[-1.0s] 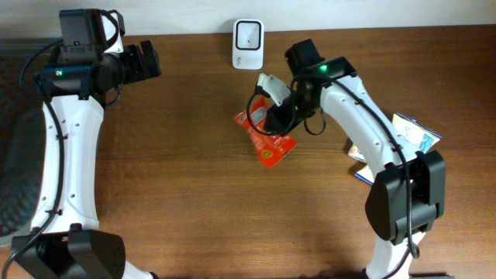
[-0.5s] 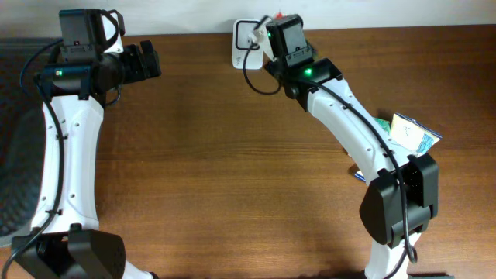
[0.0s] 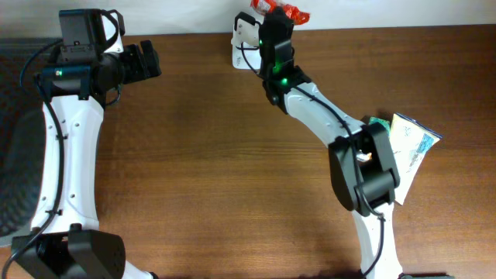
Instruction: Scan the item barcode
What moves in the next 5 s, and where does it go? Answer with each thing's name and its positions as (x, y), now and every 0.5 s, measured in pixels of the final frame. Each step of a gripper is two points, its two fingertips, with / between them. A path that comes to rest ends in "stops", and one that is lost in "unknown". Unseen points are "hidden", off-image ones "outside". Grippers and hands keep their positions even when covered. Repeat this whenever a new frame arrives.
red snack packet: (281, 12) (275, 16) (270, 20) (268, 20) (268, 36) (301, 75) (367, 136) (374, 138) stops
robot's right gripper: (277, 10)/(277, 9) (270, 17)/(270, 16) (264, 25)/(264, 25) (265, 17)/(265, 17) (275, 24)/(275, 24) (313, 97)/(314, 97) (371, 131)/(384, 135) (394, 107)/(427, 120) (403, 158)/(455, 172) (402, 146)/(455, 152) (367, 154)/(412, 151)

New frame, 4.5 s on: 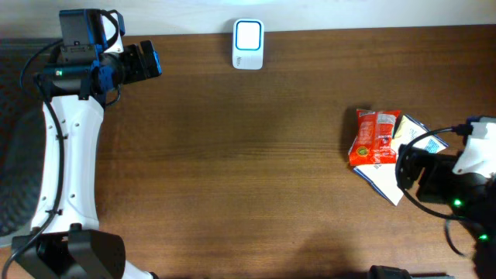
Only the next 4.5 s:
robot's left gripper: (118, 66)/(157, 55) (118, 66)/(157, 56) (118, 66)/(157, 56) (118, 66)/(157, 56) (110, 66)/(152, 58) (129, 87)/(172, 93) (139, 159)/(179, 169) (132, 172)/(174, 180) stops
robot's right gripper: (401, 143)/(454, 149) (365, 156)/(410, 153) (349, 169)/(389, 166) stops

